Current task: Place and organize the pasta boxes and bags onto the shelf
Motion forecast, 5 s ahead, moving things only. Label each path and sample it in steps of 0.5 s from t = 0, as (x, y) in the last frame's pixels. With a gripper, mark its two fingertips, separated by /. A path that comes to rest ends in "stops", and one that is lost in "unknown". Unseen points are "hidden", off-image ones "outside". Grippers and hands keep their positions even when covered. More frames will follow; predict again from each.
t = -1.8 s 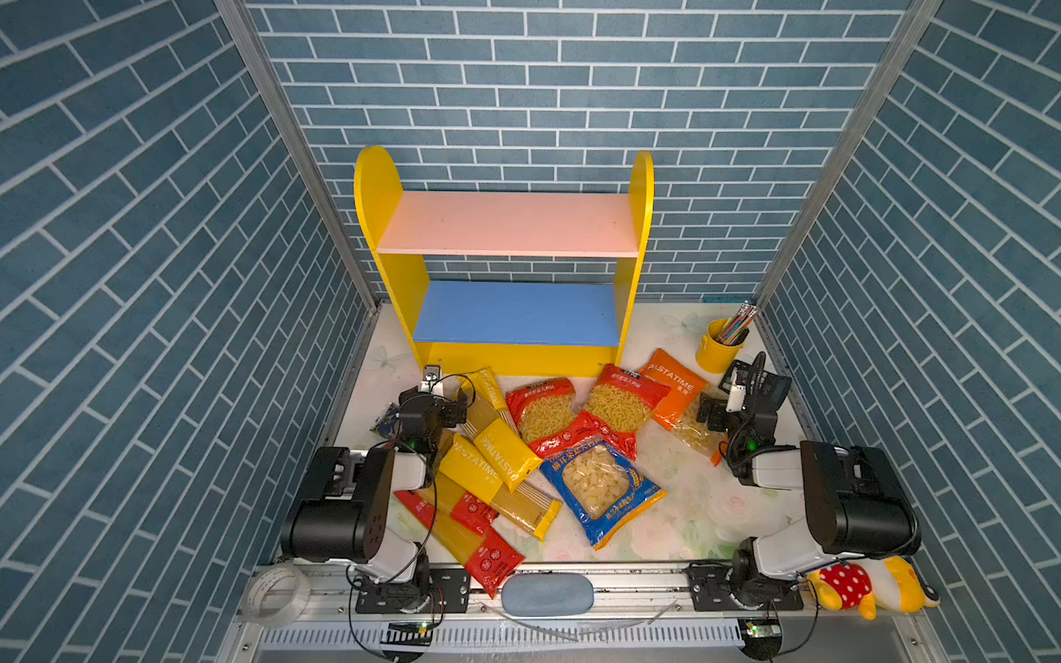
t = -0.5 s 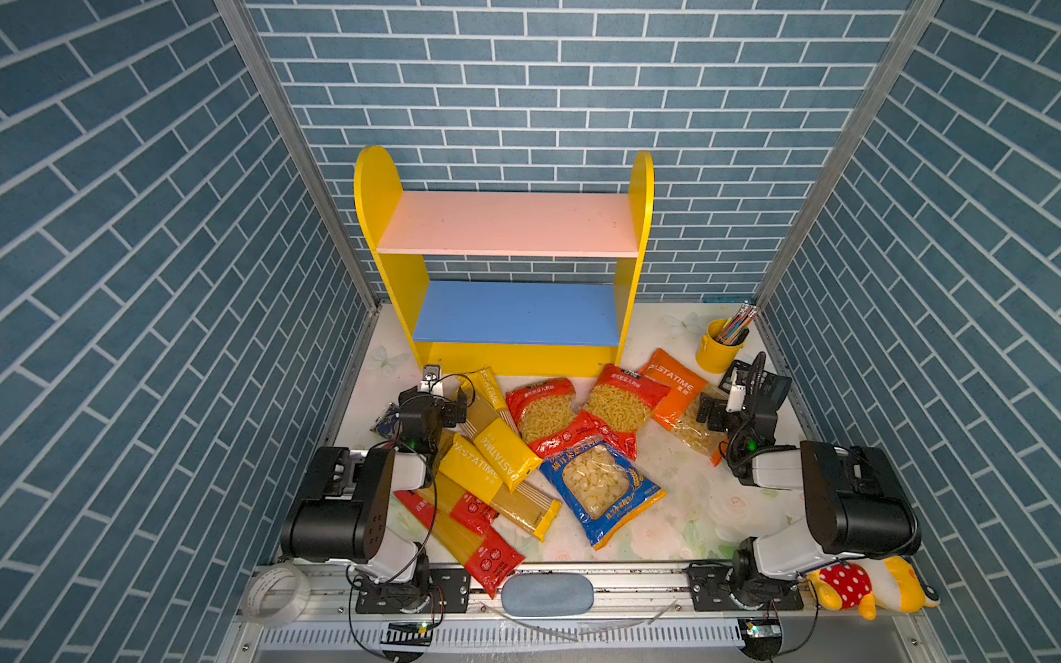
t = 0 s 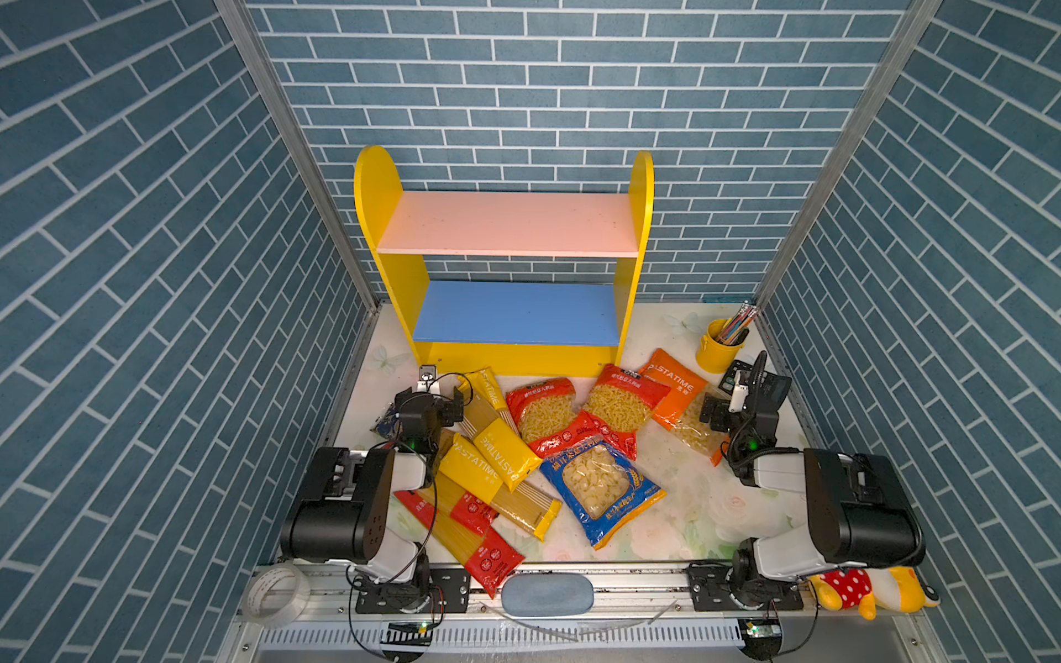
yellow spaghetti bag: (492, 434) (492, 434) (492, 434) (492, 434) (492, 434) (492, 436) (500, 433) (516, 411) (504, 328) (504, 273) (517, 252)
robot's left gripper: (414, 389)/(454, 389) (385, 386)/(429, 369) (438, 399)/(469, 387) (456, 437)/(476, 428) (467, 459)/(476, 453) (470, 456)/(475, 452) (453, 433)/(466, 419) (460, 419)/(472, 395) (446, 366)/(461, 349) (478, 340)/(495, 328) (485, 336)/(501, 317)
robot's right gripper: (707, 396)/(747, 402) (723, 367)/(753, 384) (637, 403)/(662, 409) (520, 427)/(543, 423) (499, 438)/(520, 433) (496, 443)/(505, 442) (507, 446)/(510, 447) (522, 419)/(524, 420) (519, 353)/(521, 354) (505, 286)/(507, 287) (512, 271)/(515, 273)

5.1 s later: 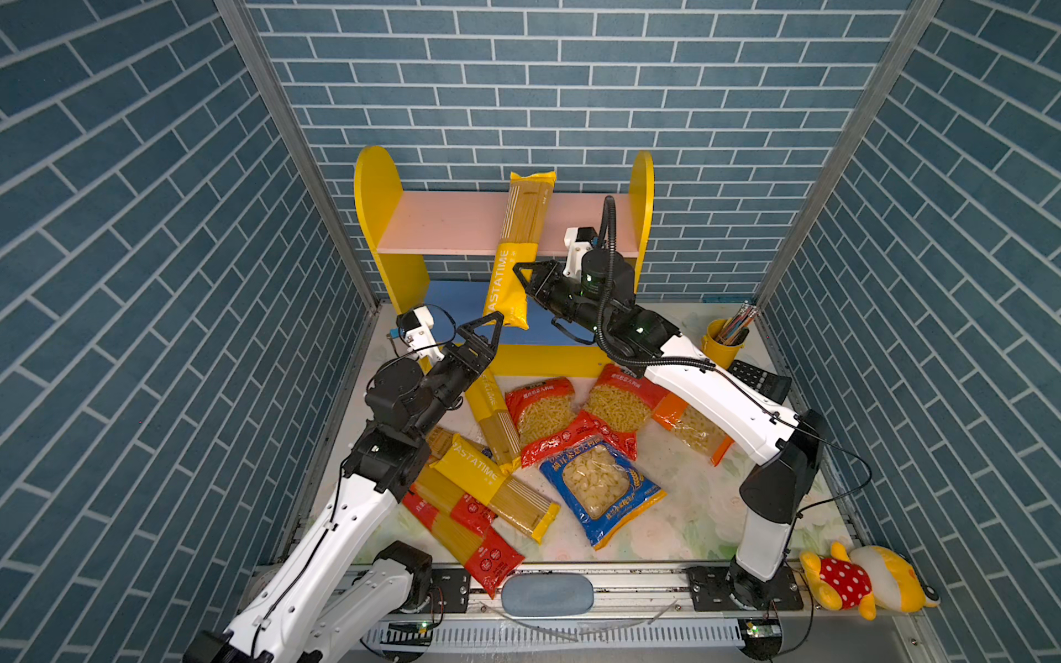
yellow spaghetti bag: (521, 249) (521, 250) (519, 249) (507, 243) (471, 236) (429, 228) (404, 224) stops
robot's left gripper: (486, 336)/(501, 315) (497, 313)/(505, 294) (500, 288)/(503, 279) (487, 273)/(489, 269) (409, 256)/(411, 251) (391, 259)/(392, 253) (389, 251)/(390, 246) (382, 262)/(386, 235) (364, 301)/(371, 265) (387, 347)/(404, 318) (447, 442)/(474, 424)
robot's right gripper: (515, 266)/(518, 268) (515, 262)/(518, 265) (517, 254)/(521, 263) (526, 249)/(537, 277) (544, 314)/(557, 334) (549, 344)/(563, 362) (548, 351)/(563, 369) (547, 354)/(562, 371) (544, 361)/(559, 378) (532, 396)/(548, 402) (522, 472)/(539, 466)

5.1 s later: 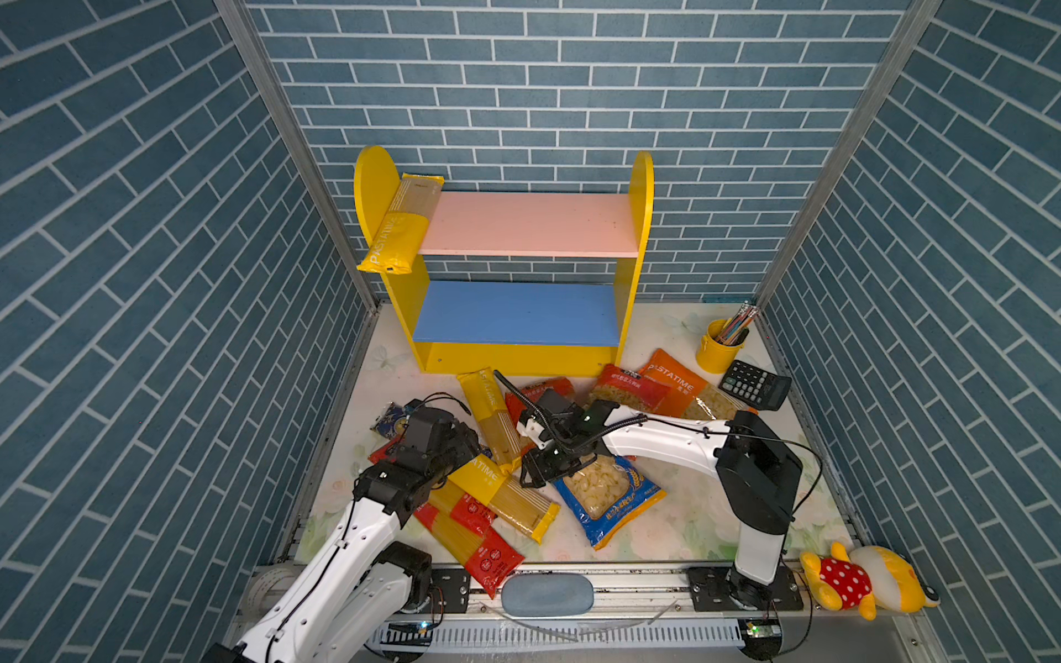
yellow spaghetti bag: (497, 486) (497, 486) (497, 490) (511, 474) (551, 438) (549, 429) (536, 419) (532, 408) (528, 391) (521, 345) (495, 286)
robot's left gripper: (450, 452)/(476, 435) (450, 477)/(475, 459) (453, 476)/(476, 458) (452, 435)/(481, 417) (488, 416)/(514, 399) (512, 441)/(530, 420) (525, 428)/(538, 410) (529, 399)/(532, 394) (529, 381)/(533, 378) (529, 335)/(532, 332) (467, 278)/(477, 259)
robot's right gripper: (522, 485)/(540, 477) (508, 502)/(532, 488) (515, 510)/(521, 506) (519, 495)/(521, 493) (563, 447)/(565, 447) (561, 438)/(563, 439) (544, 440)/(546, 440) (542, 430)/(544, 431) (538, 431)/(545, 431) (534, 399)/(536, 398) (499, 322)/(501, 324)

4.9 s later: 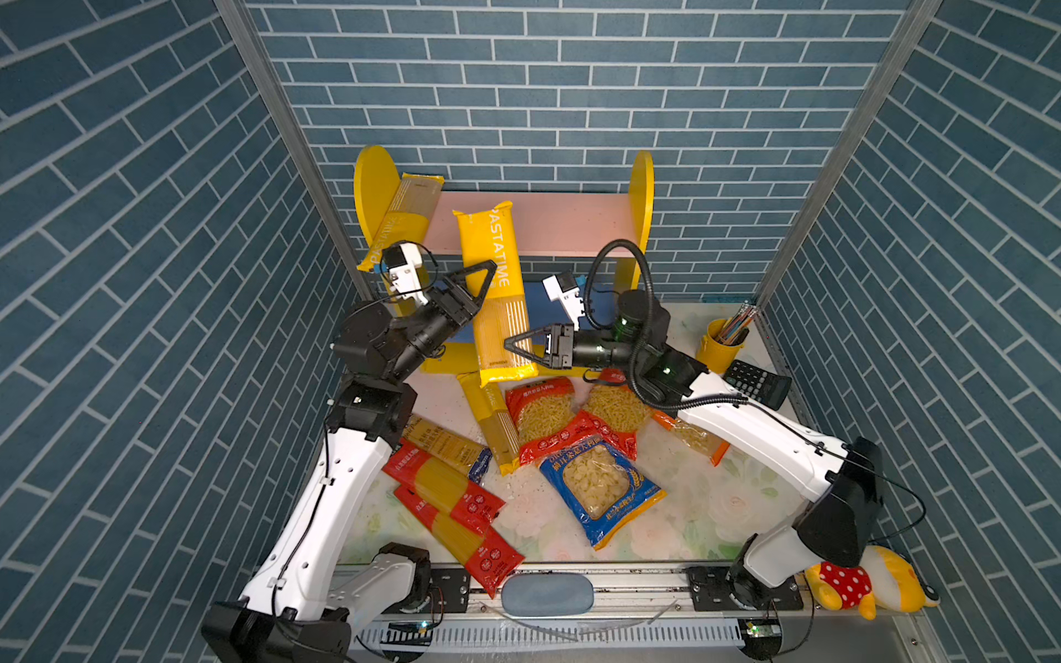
yellow spaghetti bag: (496, 293) (492, 254) (491, 237) (489, 235) (479, 235) (454, 226) stops
robot's left gripper: (484, 279)/(494, 265) (426, 295)/(432, 269) (454, 291)/(461, 261) (475, 270)/(480, 249) (475, 267)/(477, 260) (440, 255)/(442, 246) (440, 249)/(442, 240) (429, 260)/(433, 230) (389, 304)/(413, 276) (412, 411)/(439, 389) (454, 446)/(478, 427)
robot's right gripper: (507, 341)/(509, 342) (487, 270)/(489, 275) (477, 251)/(482, 263) (490, 254)/(501, 273) (521, 293)/(531, 306) (535, 334)/(546, 346) (539, 336)/(550, 347) (539, 336)/(550, 346) (533, 342)/(544, 352) (517, 401)/(530, 403) (504, 425)/(516, 425)

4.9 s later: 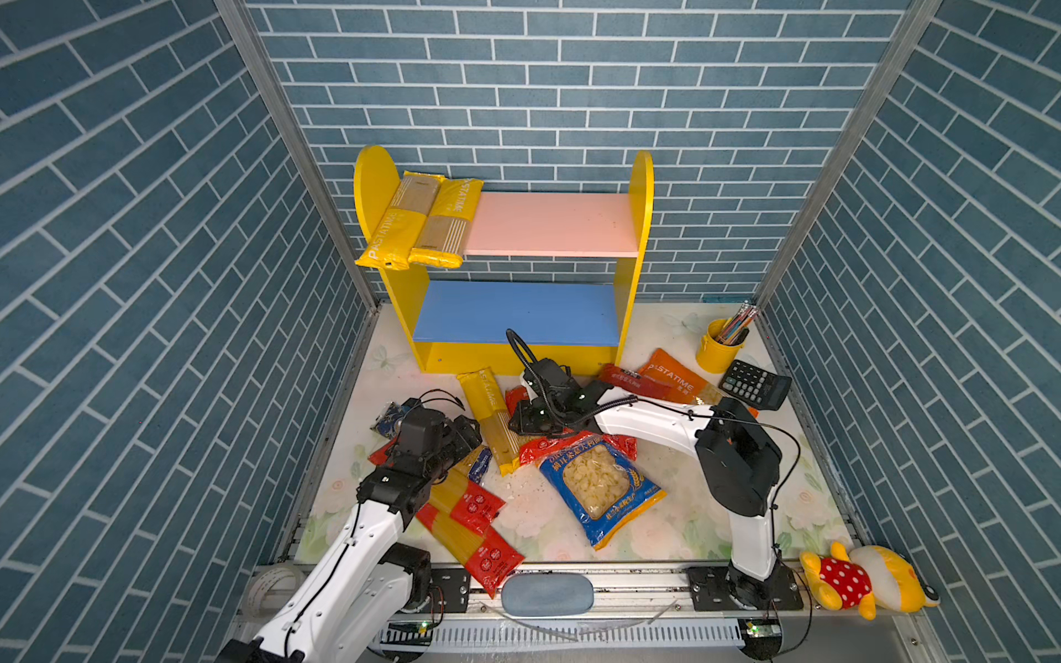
yellow spaghetti bag: (492, 419) (492, 419) (494, 420) (505, 418) (532, 405) (545, 399) (550, 393) (554, 384) (559, 374) (560, 369) (564, 362)
robot's left gripper: (452, 444)/(478, 424) (460, 456)/(476, 440) (452, 450)/(468, 433) (439, 424)/(458, 402) (499, 397)/(517, 380) (535, 379)/(543, 373) (544, 374)/(546, 372) (547, 354)/(548, 352) (548, 341)/(551, 334) (552, 347)/(557, 343) (560, 339)/(562, 337)
robot's right gripper: (508, 427)/(519, 427) (492, 419)/(512, 416) (492, 421)/(500, 419) (500, 417)/(505, 417) (540, 411)/(545, 411) (546, 406)/(550, 405) (564, 406)/(574, 408) (565, 423)/(568, 423) (567, 418)/(567, 418) (567, 412)/(569, 412) (574, 409)/(577, 409)

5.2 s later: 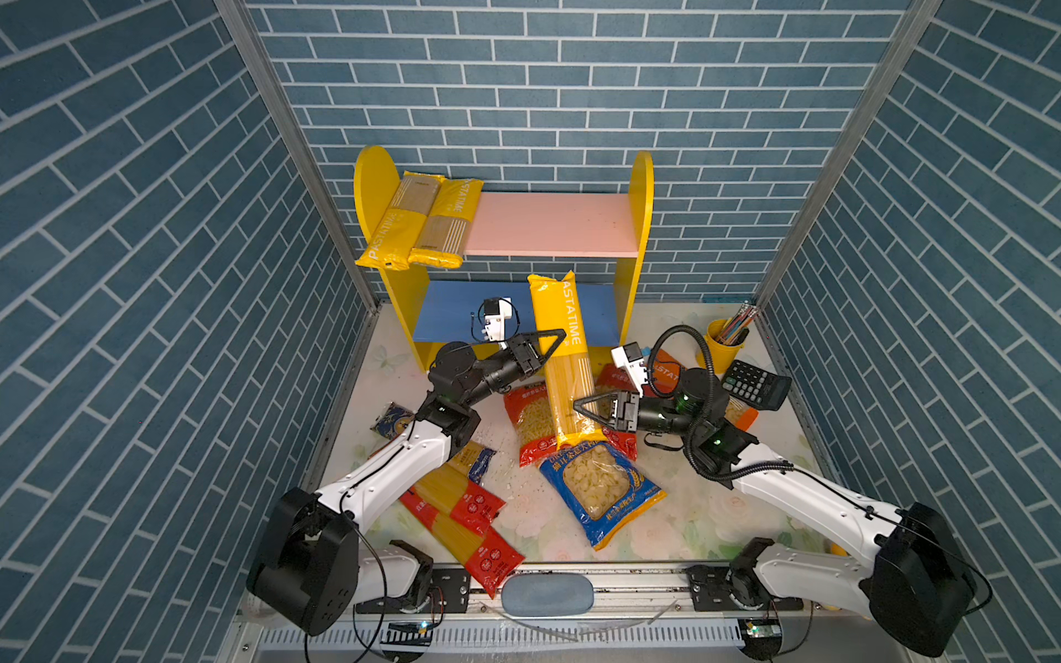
yellow spaghetti bag: (565, 360) (559, 349) (542, 300) (528, 245) (519, 230) (519, 229) (519, 228) (518, 224) (503, 219) (491, 219) (491, 219)
robot's left gripper: (563, 335)/(564, 333) (551, 328)/(554, 324) (505, 343)/(510, 339) (488, 345)/(497, 337) (506, 303)/(514, 289) (512, 280)/(522, 265) (514, 267)/(522, 255) (513, 259)/(516, 253) (499, 247)/(503, 240) (487, 248)/(494, 234) (484, 260)/(495, 236)
robot's right gripper: (575, 403)/(577, 404) (573, 394)/(573, 395) (548, 338)/(549, 341) (522, 269)/(525, 273) (510, 238)/(516, 249) (520, 248)/(530, 266) (553, 280)/(563, 296) (569, 328)/(580, 342) (571, 337)/(581, 350) stops

